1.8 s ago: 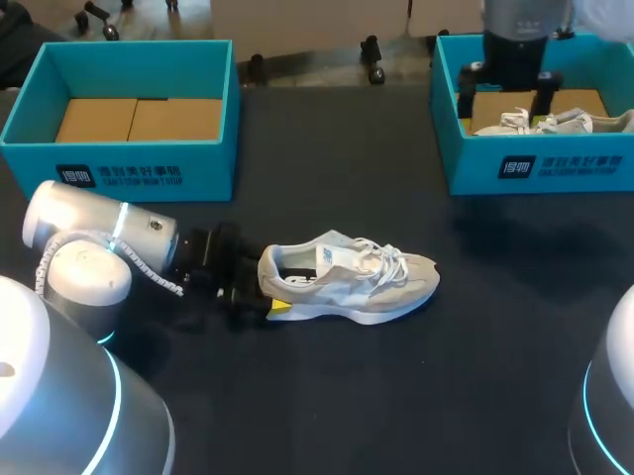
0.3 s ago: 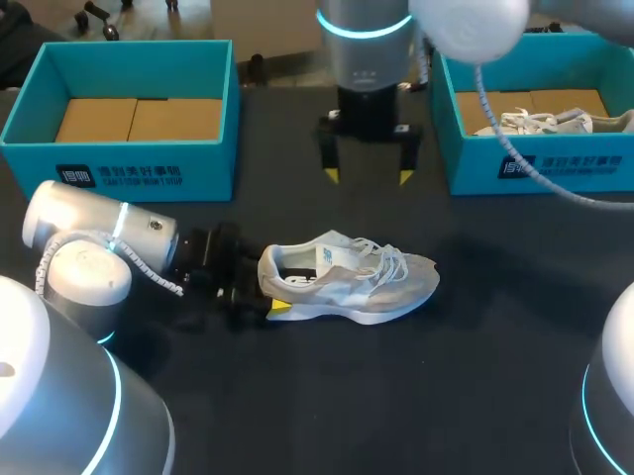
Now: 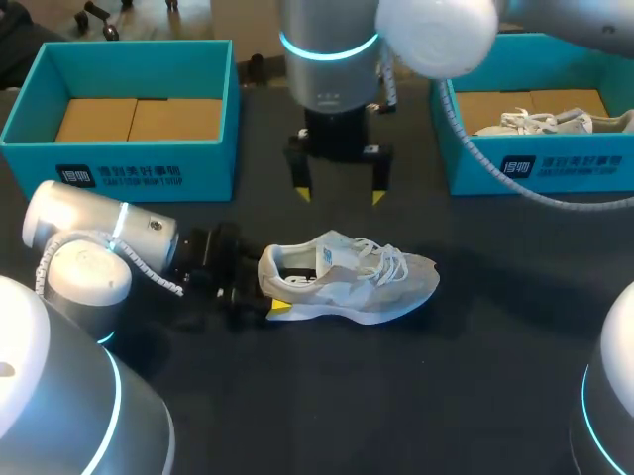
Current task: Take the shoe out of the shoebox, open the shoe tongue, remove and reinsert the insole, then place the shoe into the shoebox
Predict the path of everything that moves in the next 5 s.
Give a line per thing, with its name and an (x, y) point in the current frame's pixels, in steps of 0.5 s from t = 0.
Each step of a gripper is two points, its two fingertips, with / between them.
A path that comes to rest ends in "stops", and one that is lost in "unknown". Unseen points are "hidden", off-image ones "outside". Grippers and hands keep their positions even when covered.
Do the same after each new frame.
robot's right gripper: (312, 198)/(370, 200) (283, 238)/(342, 235) (294, 252)/(349, 244) (304, 259)/(356, 249) (311, 264)/(362, 255) (315, 269)/(363, 258) (330, 274)/(378, 263) (333, 266)/(382, 255) (355, 257)/(373, 254) (380, 255)/(389, 254) (394, 258)/(402, 257)

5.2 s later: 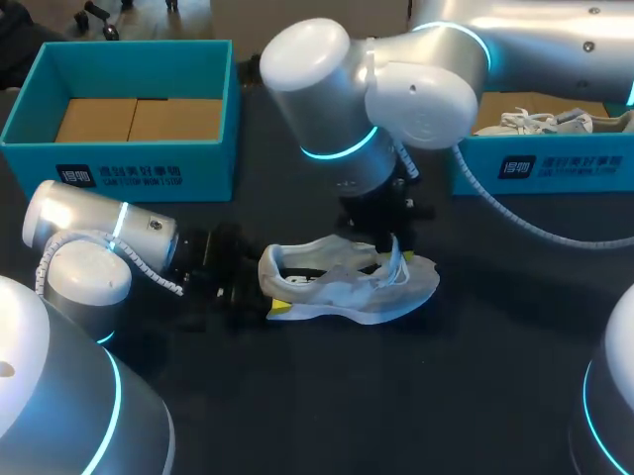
robot's right gripper: (399, 259)/(406, 258) (403, 269)/(422, 269) (407, 279)/(434, 280) (408, 278)/(450, 280) (408, 259)/(457, 256) (413, 227)/(465, 216) (404, 193)/(439, 177) (380, 171)/(381, 170) (348, 184)/(348, 184) (309, 209)/(309, 209) (311, 211)/(311, 211)

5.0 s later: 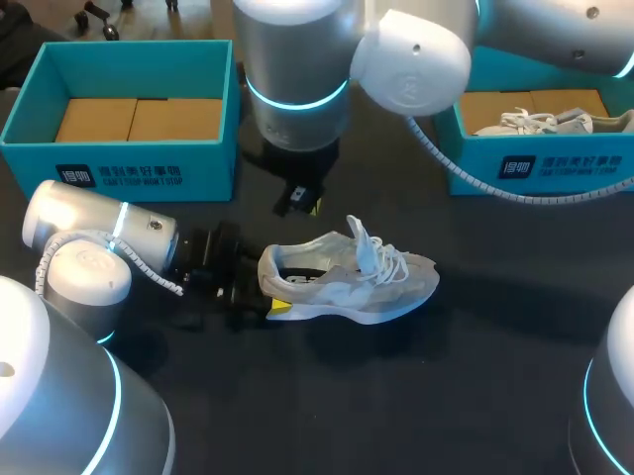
robot's right gripper: (311, 211)/(311, 211) (315, 217)/(315, 217) (314, 244)/(314, 244) (320, 258)/(320, 258) (332, 263)/(332, 263) (337, 276)/(337, 276) (332, 274)/(332, 274) (332, 275)/(332, 275) (331, 280)/(331, 269) (326, 287)/(325, 272) (324, 292)/(324, 290)

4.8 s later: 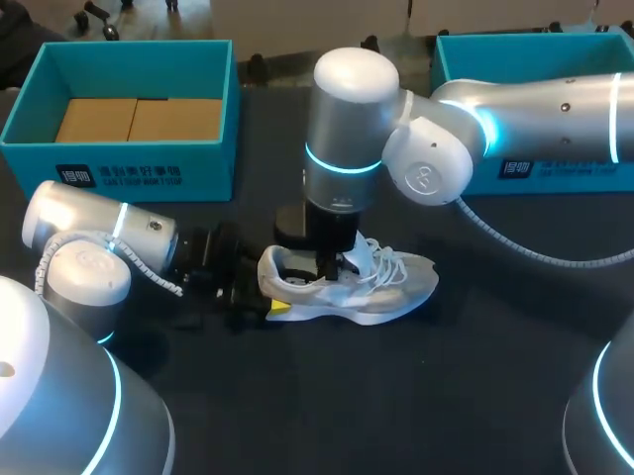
black insole with white logo: (349, 286) (349, 285) (350, 280) (348, 272) (337, 262) (324, 260) (317, 261) stops
robot's right gripper: (324, 293)/(323, 284) (325, 294)/(325, 292) (338, 279)/(338, 278) (343, 261)/(343, 260) (330, 247)/(330, 246) (310, 240)/(310, 240) (296, 245)/(295, 242) (310, 248)/(303, 234) (314, 251)/(306, 240) (308, 253)/(300, 243) (302, 261)/(293, 253)

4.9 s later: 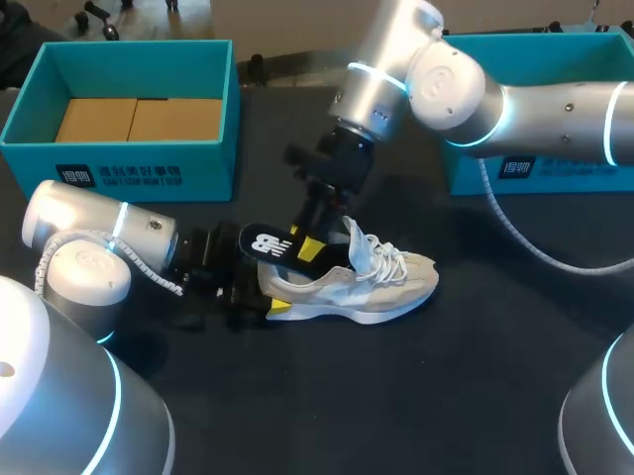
black insole with white logo: (316, 261) (314, 258) (311, 248) (304, 209) (297, 171) (295, 136) (300, 134) (319, 121) (337, 103) (351, 80) (365, 67)
robot's right gripper: (304, 260)/(295, 251) (298, 262)/(294, 259) (289, 246)/(288, 246) (279, 201)/(278, 200) (274, 154)/(274, 153) (273, 119)/(273, 118) (280, 116)/(281, 114) (285, 107)/(286, 106) (330, 72)/(329, 71) (348, 40)/(348, 39) (352, 30)/(352, 30)

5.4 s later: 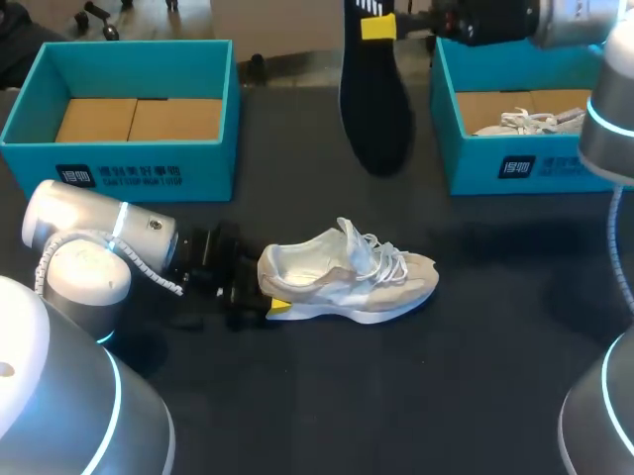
black insole with white logo: (375, 71) (387, 77) (395, 93) (394, 128) (390, 157) (393, 167) (395, 175) stops
robot's left gripper: (291, 270)/(289, 305) (291, 270)/(289, 305) (291, 270)/(289, 305) (291, 270)/(289, 305) (291, 270)/(289, 305) (291, 270)/(289, 305) (288, 268)/(286, 307) (272, 263)/(268, 303) (258, 257)/(251, 298) (256, 256)/(250, 297) (257, 248)/(252, 290)
robot's right gripper: (362, 30)/(362, 30) (378, 17)/(378, 18) (376, 35)/(376, 36) (373, 79)/(373, 79) (367, 114)/(367, 114) (372, 121)/(372, 121) stops

